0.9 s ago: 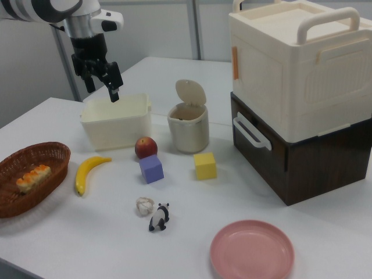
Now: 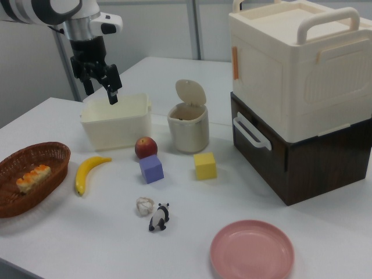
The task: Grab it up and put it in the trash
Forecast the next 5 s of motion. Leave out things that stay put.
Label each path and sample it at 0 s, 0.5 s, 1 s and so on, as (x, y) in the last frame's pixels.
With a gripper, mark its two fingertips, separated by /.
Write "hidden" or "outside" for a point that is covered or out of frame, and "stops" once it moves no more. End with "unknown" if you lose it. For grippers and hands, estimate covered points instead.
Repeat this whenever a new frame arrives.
gripper: (114, 104)/(93, 96) (111, 112)/(89, 104) (113, 128)/(93, 117) (133, 168)/(121, 153) (145, 189)/(136, 175) (148, 196)/(139, 183) (152, 203)/(142, 190) (154, 208)/(144, 195) (153, 207)/(143, 194) (150, 206)/(139, 194) (150, 209)/(140, 198)

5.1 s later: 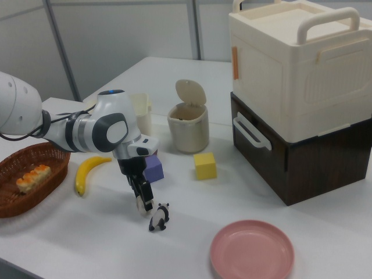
crumpled white paper ball: (145, 206) (144, 204) (150, 178) (162, 145) (175, 111) (178, 108) (180, 108) (182, 108) hidden hidden hidden
gripper: (150, 210)/(141, 200) (149, 209)/(145, 205) (156, 188)/(152, 184) (165, 138)/(161, 134) (181, 110)/(177, 107) (188, 106)/(183, 104) (187, 107)/(182, 104) (190, 109)/(179, 105) (191, 108)/(174, 101) (179, 104)/(163, 97) (131, 113)/(113, 109)

